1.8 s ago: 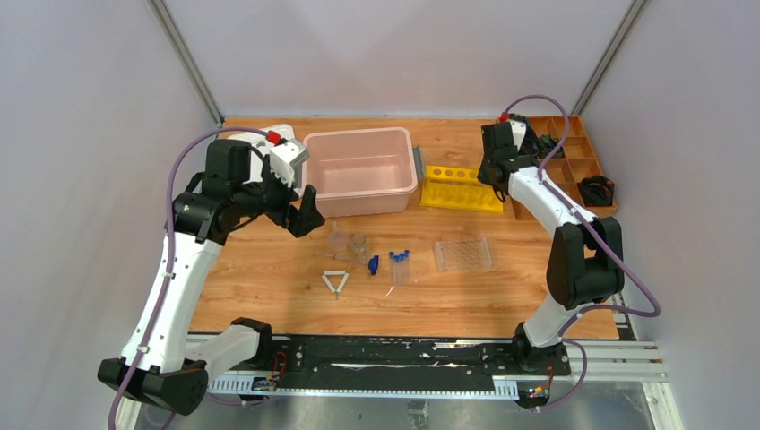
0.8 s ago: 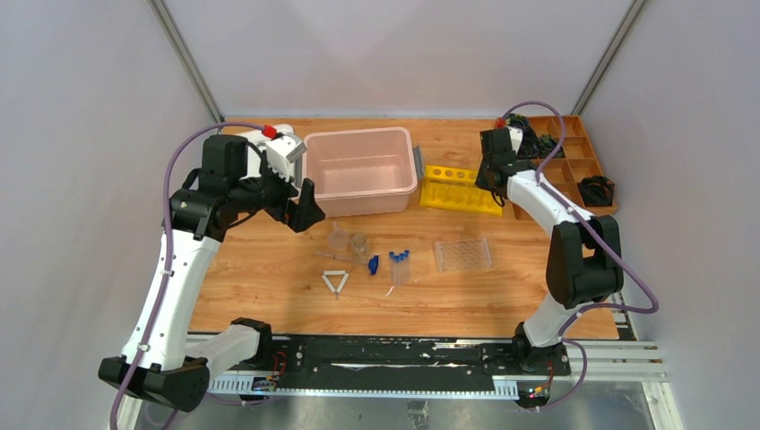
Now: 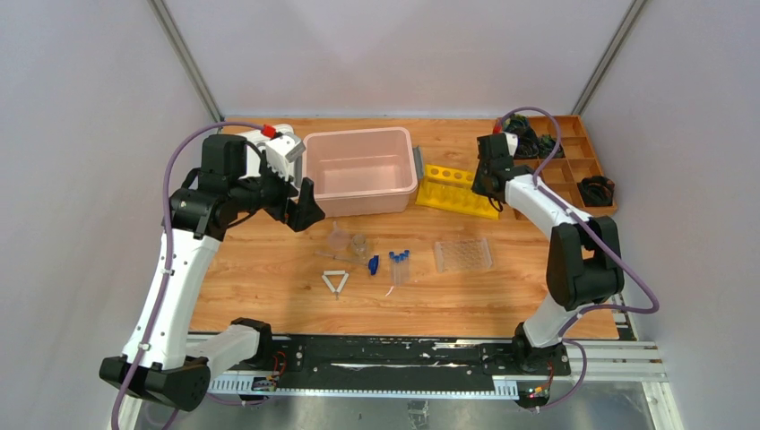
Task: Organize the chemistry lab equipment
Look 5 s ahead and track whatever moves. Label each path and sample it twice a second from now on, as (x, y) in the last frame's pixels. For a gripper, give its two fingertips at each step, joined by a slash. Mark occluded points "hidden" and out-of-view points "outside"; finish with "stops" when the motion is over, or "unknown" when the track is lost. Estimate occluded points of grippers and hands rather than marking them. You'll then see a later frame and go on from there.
blue-capped test tube: (406, 266) (406, 266) (406, 266) (406, 266) (406, 266) (403, 266) (403, 267) (405, 267) (408, 268) (399, 250) (354, 210)
robot's left gripper: (298, 193)/(325, 213) (297, 193)/(324, 213) (296, 192)/(323, 212) (295, 199)/(322, 219) (294, 201)/(321, 220) (292, 204)/(319, 225) (294, 204)/(321, 224) (293, 203)/(320, 224) (293, 203)/(320, 224) (296, 202)/(322, 223) (308, 208)/(328, 225)
robot's right gripper: (481, 189)/(484, 189) (487, 189)/(490, 190) (464, 184)/(481, 187) (406, 245)/(415, 244) (410, 256)/(416, 255) (408, 256)/(413, 256) (404, 248)/(414, 247) (403, 256)/(407, 255) (400, 256)/(408, 255) (401, 236)/(401, 236) (345, 190)/(345, 190)

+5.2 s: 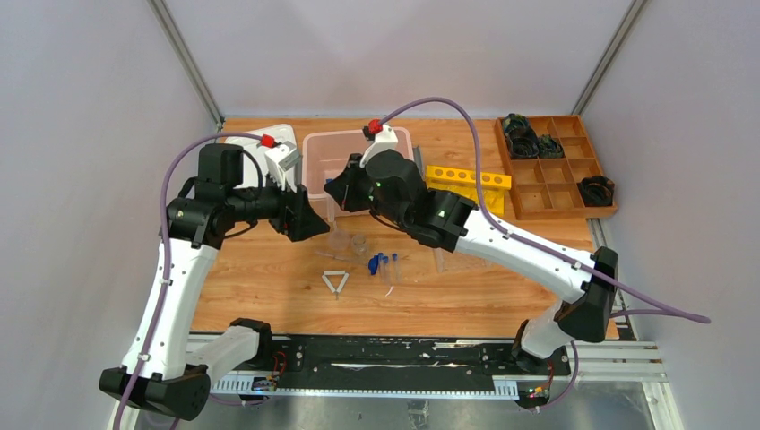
blue-capped test tube: (330, 201) (319, 195) (319, 201) (319, 207) (339, 218) (422, 242) (444, 249) (444, 249) (446, 251) (440, 247) (441, 247)
robot's left gripper: (313, 211)/(330, 226) (324, 215)/(329, 219) (321, 218)/(323, 220) (320, 222)/(321, 224) (307, 211)/(327, 236) (301, 206)/(324, 228) stops
robot's right gripper: (329, 186)/(329, 186) (319, 183)/(319, 183) (315, 191)/(331, 189) (311, 198)/(320, 196) (347, 204)/(350, 203) (447, 234)/(450, 234) (447, 238)/(450, 237) (444, 234)/(446, 233) (448, 239)/(451, 239) (442, 235)/(444, 236) (437, 235)/(453, 236)

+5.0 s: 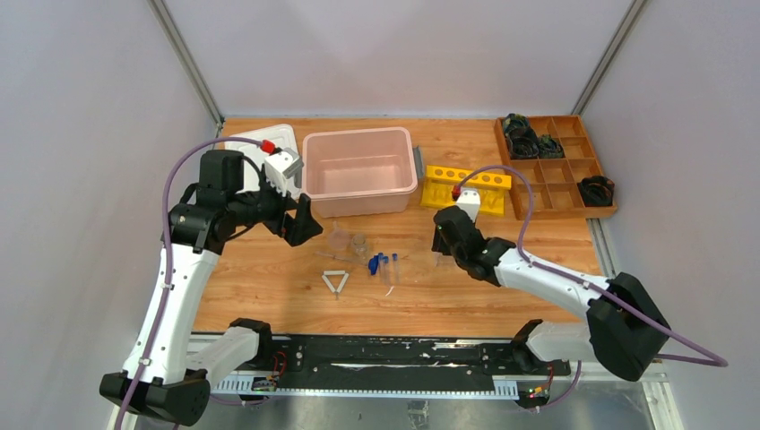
blue-capped test tube: (397, 267) (397, 267) (397, 267) (392, 258) (376, 229) (346, 223) (330, 220) stops
robot's left gripper: (298, 206)/(323, 227) (299, 204)/(324, 225) (297, 204)/(323, 224) (295, 201)/(322, 221) (296, 197)/(323, 214) (314, 216)/(329, 228) (324, 229)/(329, 234) (323, 228)/(332, 234) (327, 230)/(328, 231) (326, 232)/(327, 233) (321, 229)/(322, 230)
robot's right gripper: (437, 235)/(452, 236) (420, 220)/(431, 220) (393, 264)/(403, 262) (397, 263)/(399, 263) (383, 227)/(383, 227) (345, 218)/(345, 218) (328, 213)/(328, 213) (324, 214)/(324, 214) (317, 209)/(333, 207) (315, 214)/(325, 212) (325, 218)/(325, 218)

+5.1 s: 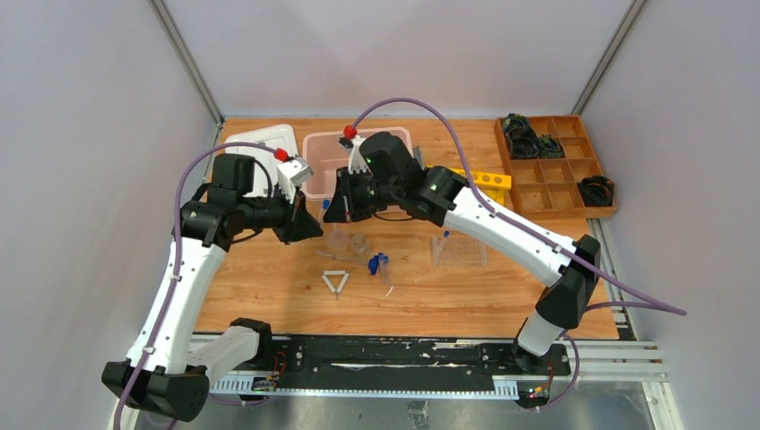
blue-capped test tube: (325, 219) (349, 224) (372, 229) (396, 235) (423, 248) (442, 257) hidden hidden hidden hidden (443, 257)
robot's left gripper: (321, 229)/(322, 230) (322, 229)/(323, 230) (320, 227)/(321, 228) (308, 213)/(330, 234) (305, 211)/(328, 231) (304, 210)/(328, 229) stops
robot's right gripper: (325, 219)/(325, 219) (321, 214)/(329, 212) (320, 211)/(320, 210) (405, 227)/(407, 226) (453, 246)/(455, 245) (448, 243)/(450, 242) (443, 242)/(444, 242) (444, 247)/(446, 247) (443, 250)/(444, 250) (436, 252)/(449, 250) (415, 229)/(430, 227)

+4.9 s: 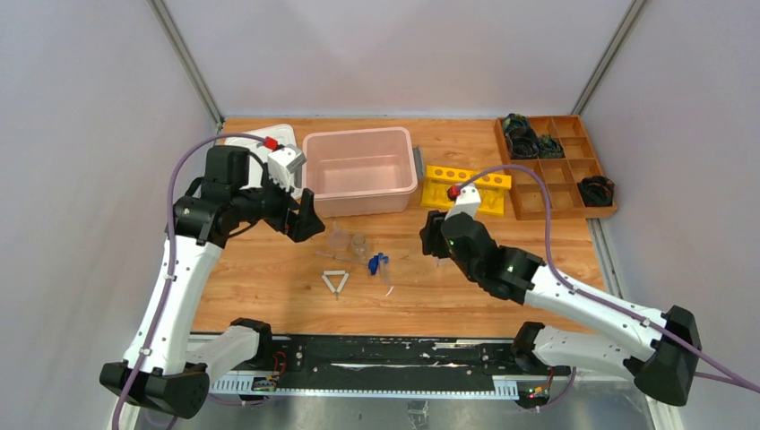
blue-capped test tube: (386, 271) (386, 271) (386, 271) (390, 269) (382, 246) (351, 209) (330, 207) (322, 207) (328, 213) (367, 221) (466, 234)
robot's left gripper: (299, 206)/(325, 226) (300, 206)/(325, 225) (300, 206)/(325, 226) (300, 206)/(325, 228) (304, 208)/(327, 230) (315, 214)/(333, 234) (323, 216)/(330, 224) (324, 220)/(326, 223) (322, 222)/(324, 225) (308, 210)/(330, 231) (294, 209)/(320, 229)
robot's right gripper: (422, 230)/(440, 229) (390, 264)/(396, 263) (386, 271)/(393, 269) (389, 265)/(392, 265) (384, 228)/(384, 228) (336, 200)/(336, 200) (315, 201)/(315, 201) (316, 200)/(330, 198) (308, 197)/(317, 195) (375, 192)/(376, 192) (474, 216)/(475, 216)

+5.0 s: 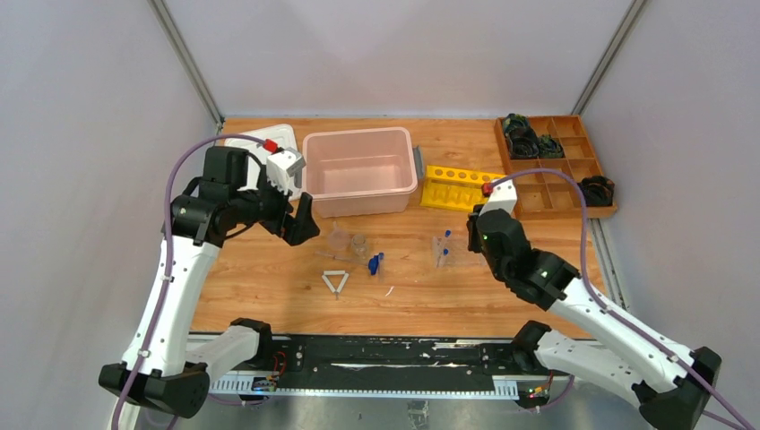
blue-capped test tube: (471, 235) (465, 242) (460, 244) (458, 243) (455, 242) (456, 243) hidden hidden hidden hidden hidden
blue-capped test tube: (381, 266) (381, 266) (381, 266) (381, 266) (381, 266) (381, 266) (381, 266) (380, 266) (381, 267) (390, 255) (354, 202)
robot's left gripper: (293, 209)/(320, 230) (287, 209)/(315, 228) (286, 210)/(314, 229) (285, 209)/(314, 228) (286, 203)/(315, 222) (288, 202)/(317, 221) (288, 202)/(317, 221) (288, 202)/(317, 221) (288, 202)/(317, 221) (293, 204)/(320, 223) (312, 211)/(330, 230)
robot's right gripper: (473, 221)/(475, 220) (469, 225)/(471, 225) (467, 222)/(469, 222) (466, 225)/(467, 225) (457, 230)/(474, 230) (437, 199)/(447, 201) (388, 249)/(396, 248) (372, 260)/(380, 258) (379, 260)/(385, 259) (392, 241)/(392, 241) (343, 189)/(343, 189)

